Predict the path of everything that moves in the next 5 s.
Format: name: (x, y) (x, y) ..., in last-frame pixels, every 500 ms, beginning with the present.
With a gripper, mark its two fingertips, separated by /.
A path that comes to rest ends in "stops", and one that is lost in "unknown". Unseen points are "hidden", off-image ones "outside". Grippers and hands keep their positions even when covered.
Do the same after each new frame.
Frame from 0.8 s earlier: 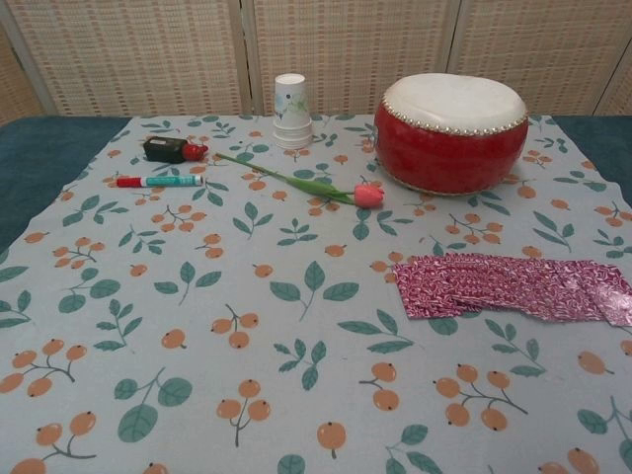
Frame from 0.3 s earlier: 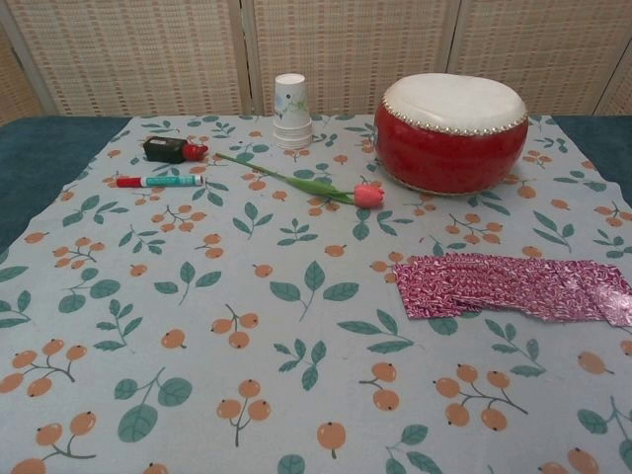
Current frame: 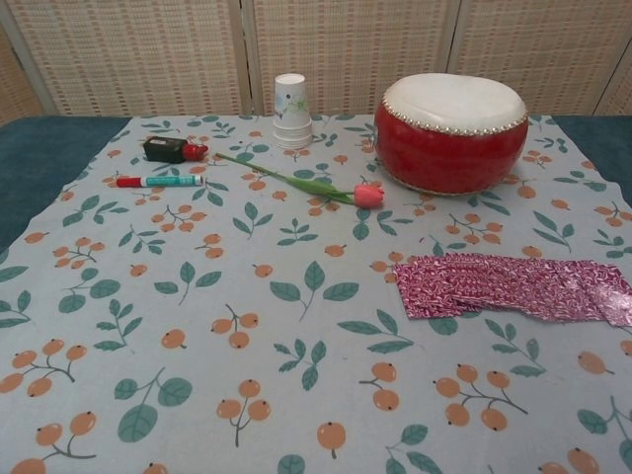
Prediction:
pink patterned playing card: (612, 294) (612, 294) (612, 294) (612, 293) (626, 300) hidden hidden hidden hidden hidden hidden
orange-tipped gripper: outside outside (612, 292)/(630, 320) (608, 296)/(625, 313) outside outside outside outside (607, 280)/(628, 308) (599, 288)/(619, 307) (594, 289)/(605, 299)

